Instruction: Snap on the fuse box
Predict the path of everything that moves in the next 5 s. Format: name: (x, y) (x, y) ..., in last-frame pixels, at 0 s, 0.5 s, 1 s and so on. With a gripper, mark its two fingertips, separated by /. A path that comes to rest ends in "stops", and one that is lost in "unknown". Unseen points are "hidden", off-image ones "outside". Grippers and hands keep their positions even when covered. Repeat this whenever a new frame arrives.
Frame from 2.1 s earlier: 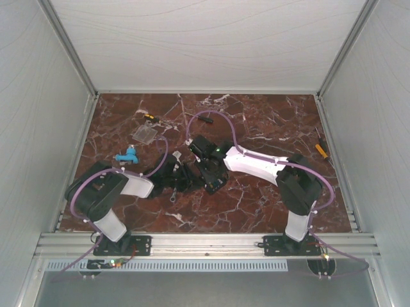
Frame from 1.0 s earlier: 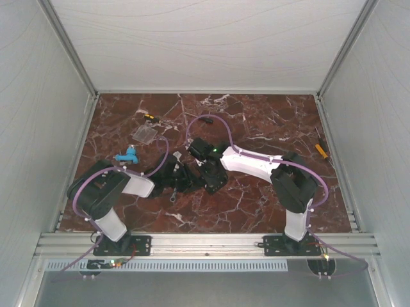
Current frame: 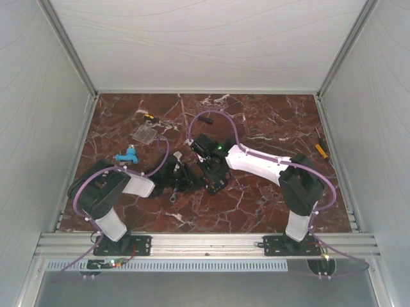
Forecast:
clear plastic fuse box cover: (145, 134) (145, 134) (145, 134) (145, 134) (145, 134) (145, 134) (146, 134) (148, 131) (150, 129) (155, 127) (172, 139)
left gripper: (204, 185)/(205, 181) (205, 185)/(205, 181) (206, 185)/(206, 181) (206, 185)/(206, 181) (191, 167)/(198, 162) (150, 142)/(157, 135) (143, 138)/(149, 132) (143, 137)/(148, 132) (145, 135)/(149, 132) (149, 132)/(152, 130) (166, 143)/(168, 141)
right gripper: (213, 180)/(217, 178) (213, 183)/(217, 181) (213, 182)/(217, 180) (213, 183)/(217, 181) (227, 169)/(227, 164) (225, 167)/(231, 170) (224, 164)/(231, 169) (224, 164)/(231, 169) (224, 165)/(231, 170) (222, 166)/(230, 171) (219, 169)/(227, 174)

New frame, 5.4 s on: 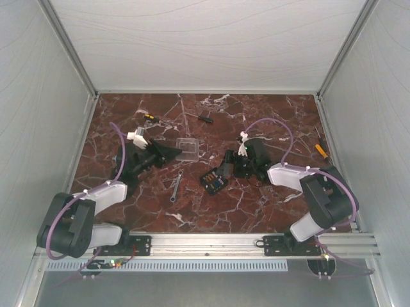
black fuse box base: (213, 181) (206, 186) stops
clear plastic fuse box cover: (187, 150) (189, 153) (197, 151) (200, 151) (206, 152) (204, 168) (204, 176) (204, 179) (207, 179) (208, 181) (207, 183)
left gripper: (180, 153)/(182, 150) (181, 156)/(183, 153) (190, 156)/(191, 153) (193, 156)/(195, 153) (185, 160)/(190, 154) (191, 163)/(194, 159) (197, 170)/(199, 167) (198, 174)/(200, 172) (200, 177)/(202, 174) (200, 179)/(202, 176) (199, 182)/(201, 179)
right gripper: (217, 172)/(224, 177) (207, 184)/(215, 188) (208, 159)/(212, 162) (206, 155)/(210, 159) (214, 154)/(216, 156) (212, 168)/(214, 169) (211, 174)/(214, 175) (213, 174)/(215, 176) (217, 174)/(220, 176) (217, 175)/(221, 178) (214, 178)/(217, 181)

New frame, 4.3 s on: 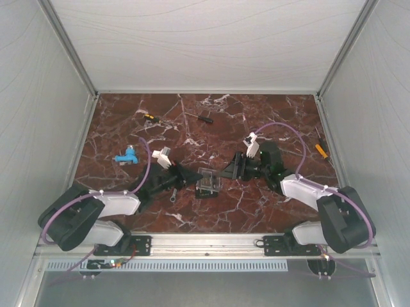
left gripper: (201, 178)/(203, 175) (200, 181)/(202, 178) (198, 183)/(201, 180) (197, 186)/(202, 182) (196, 190)/(203, 185) (196, 191)/(204, 186) (197, 191)/(204, 186) stops
right gripper: (219, 173)/(222, 177) (215, 177)/(219, 180) (212, 180)/(216, 183) (209, 182)/(214, 186) (206, 184)/(213, 187) (204, 186)/(211, 190) (204, 186)/(212, 190) (211, 184)/(217, 187) (212, 184)/(219, 187) stops

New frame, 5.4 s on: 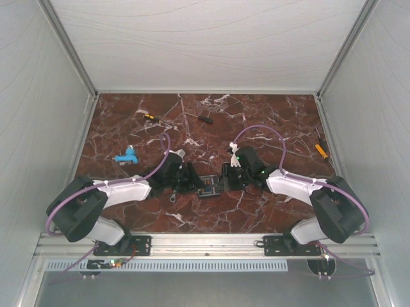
black fuse box base: (209, 187) (208, 187) (207, 187) (205, 186) (205, 185) (205, 184) (207, 182) (212, 180) (216, 177) stops
clear plastic fuse box cover: (209, 185) (208, 185) (207, 186) (205, 185) (205, 184) (205, 183) (207, 181) (212, 179) (216, 177) stops
left gripper: (199, 189)/(206, 185) (198, 193)/(204, 188) (196, 194)/(202, 189) (192, 191)/(200, 187) (191, 184)/(202, 179) (193, 176)/(205, 172) (196, 186)/(209, 180) (208, 190)/(221, 183) (213, 186)/(225, 182) (206, 181)/(215, 179) (202, 179)/(211, 177)
right gripper: (215, 186)/(222, 190) (214, 187)/(221, 190) (213, 187)/(220, 190) (212, 185)/(219, 189) (216, 184)/(223, 187) (214, 187)/(222, 190) (209, 170)/(219, 174) (216, 169)/(227, 173) (223, 176)/(233, 181) (221, 181)/(230, 185) (220, 184)/(229, 188)

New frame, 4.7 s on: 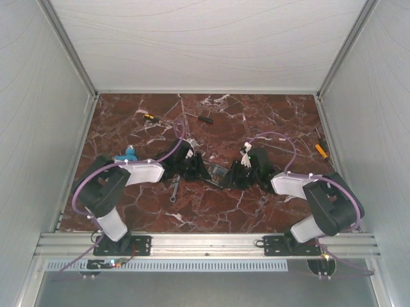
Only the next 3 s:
left gripper: (202, 179)/(211, 178) (201, 179)/(210, 177) (195, 179)/(205, 173) (168, 165)/(184, 156) (110, 172)/(147, 165) (102, 161)/(143, 162) (106, 147)/(147, 157)
right gripper: (220, 184)/(229, 187) (220, 184)/(229, 188) (224, 180)/(234, 184) (248, 163)/(263, 167) (259, 166)/(290, 169) (263, 164)/(297, 167) (264, 161)/(298, 164)

